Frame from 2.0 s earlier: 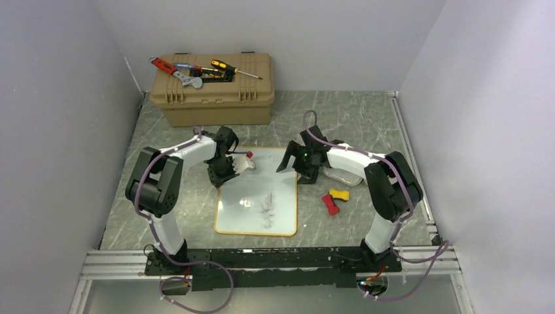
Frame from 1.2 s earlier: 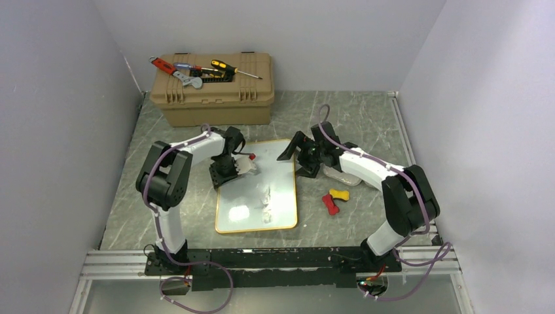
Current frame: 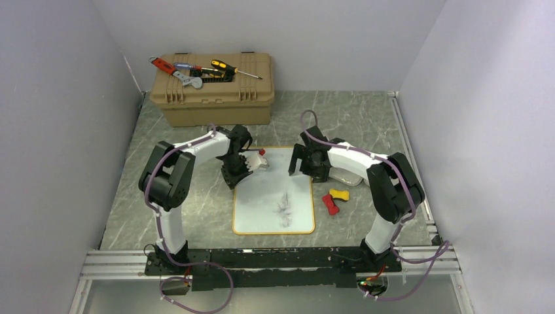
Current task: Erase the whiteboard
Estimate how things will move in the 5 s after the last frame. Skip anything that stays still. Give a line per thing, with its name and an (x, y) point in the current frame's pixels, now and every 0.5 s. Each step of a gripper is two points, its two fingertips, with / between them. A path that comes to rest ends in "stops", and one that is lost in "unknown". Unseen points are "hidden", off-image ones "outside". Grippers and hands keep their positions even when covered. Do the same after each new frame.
yellow-framed whiteboard: (273, 189) (268, 189) (258, 190) (262, 189) (267, 190) stops
robot's left gripper: (233, 188)/(233, 189) (226, 192)/(226, 193) (217, 197)/(217, 197) (224, 197)/(224, 197) (227, 196)/(227, 197) (226, 197)/(227, 197) (227, 198)/(227, 198) (227, 197)/(227, 198) (233, 196)/(234, 196) stops
robot's right gripper: (291, 174)/(313, 180) (281, 170)/(302, 178) (273, 162)/(292, 172) (270, 160)/(287, 173) (281, 154)/(302, 162) (283, 169)/(304, 175) (282, 161)/(300, 171) (283, 155)/(300, 166) (276, 162)/(292, 174) (289, 165)/(311, 171) (284, 164)/(304, 171)

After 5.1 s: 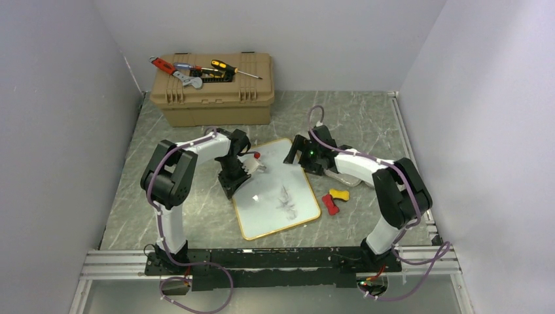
yellow-framed whiteboard: (270, 188) (269, 187) (270, 187) (264, 188) (258, 190) stops
grey sponge pad: hidden hidden hidden hidden (313, 145) (312, 145) (310, 145) (310, 145) (309, 147) (308, 152) (305, 162)
robot's left gripper: (230, 198)/(231, 199) (229, 199)/(229, 199) (230, 198)/(230, 198) (230, 182)/(231, 183) (219, 180)/(219, 180) (209, 174)/(212, 176) (190, 160)/(208, 170) (181, 151)/(200, 160) (177, 152)/(197, 160) (196, 167)/(212, 176) (202, 173)/(215, 185)
robot's right gripper: (283, 161)/(303, 170) (280, 150)/(296, 161) (284, 155)/(302, 164) (285, 165)/(305, 169) (275, 181)/(296, 185) (301, 128)/(315, 131) (304, 152)/(310, 153) (305, 166)/(312, 167) (305, 121)/(313, 123) (304, 143)/(311, 145) (296, 144)/(315, 148)

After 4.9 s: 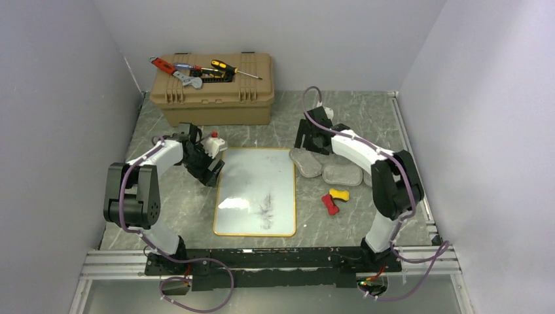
robot's left gripper: (201, 173)/(215, 185) (205, 178)/(214, 191) (211, 181)/(214, 190) (210, 186)/(211, 189) (211, 187)/(211, 189) (211, 187)/(212, 189) (215, 187)/(215, 189) (220, 188)/(221, 190) (223, 188)/(223, 189) stops
robot's right gripper: (298, 146)/(316, 150) (285, 183)/(306, 187) (272, 183)/(291, 189) (268, 180)/(287, 189) (269, 175)/(287, 185) (270, 178)/(288, 188) (275, 176)/(291, 187) (282, 177)/(299, 188) (289, 180)/(308, 186) (282, 169)/(296, 177) (277, 170)/(279, 172)

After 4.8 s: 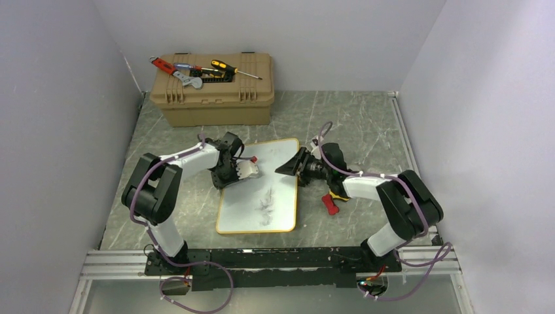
yellow-framed whiteboard: (258, 186) (266, 175) (273, 157) (267, 156) (250, 168) (241, 191) (243, 183) (244, 194) stops
robot's left gripper: (222, 189)/(222, 189) (227, 165)/(230, 170) (198, 131)/(210, 141) (179, 123)/(196, 129) (173, 123)/(193, 126) (169, 124)/(190, 126) (172, 131)/(192, 133) (176, 138)/(195, 139) (178, 142)/(197, 143) (170, 146)/(191, 148) (178, 149)/(196, 151)
robot's right gripper: (276, 170)/(281, 177) (282, 163)/(283, 163) (282, 148)/(283, 148) (270, 150)/(270, 150) (236, 161)/(237, 160) (234, 191)/(234, 189) (229, 197)/(230, 192) (229, 222)/(232, 207) (235, 220)/(249, 197) (280, 146)/(305, 144) (325, 182)/(348, 189)

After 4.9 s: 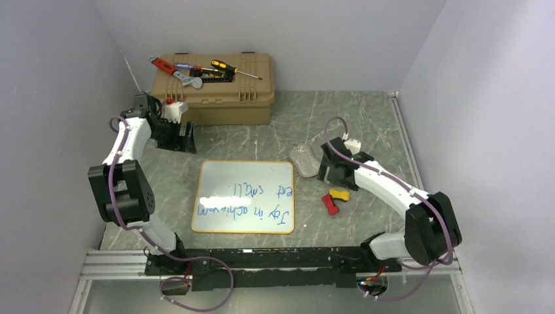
yellow bone-shaped eraser: (339, 195) (339, 195) hidden (339, 194) (339, 194) (337, 198) (336, 198) (335, 198) (332, 196) (324, 194) (322, 193)
red bone-shaped eraser: (330, 205) (325, 207) (317, 218) stops
robot's right gripper: (325, 178)/(348, 185) (309, 196)/(329, 200) (306, 211)/(323, 213) (324, 185)/(345, 196) (325, 183)/(345, 194) (323, 190)/(344, 199) (321, 190)/(342, 204) (326, 190)/(345, 206) (326, 190)/(343, 201) (313, 189)/(335, 201) (312, 186)/(330, 200)

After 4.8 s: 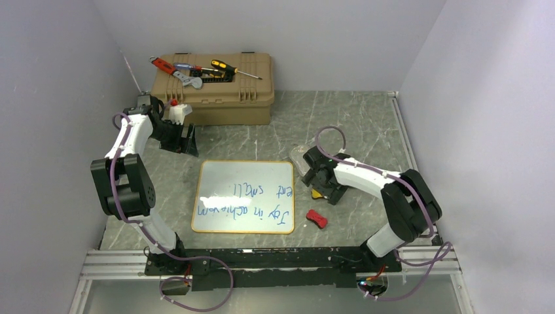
yellow bone-shaped eraser: (322, 193) (323, 194) (322, 195) (321, 196) (321, 195) (321, 195) (319, 195) (292, 188) (272, 187) (263, 188) (264, 188)
robot's left gripper: (181, 151)/(198, 154) (181, 151)/(198, 154) (182, 153)/(198, 156) (182, 161)/(198, 164) (183, 168)/(199, 171) (183, 168)/(199, 171) (183, 168)/(198, 171) (190, 181)/(203, 184) (198, 184)/(205, 186) stops
robot's right gripper: (310, 185)/(330, 200) (320, 189)/(331, 198) (322, 191)/(330, 197) (314, 188)/(325, 195) (312, 187)/(329, 197) (314, 189)/(330, 199) (320, 193)/(324, 196) (301, 190)/(301, 190) (269, 185)/(272, 185) (257, 182)/(279, 180) (257, 183)/(274, 183)

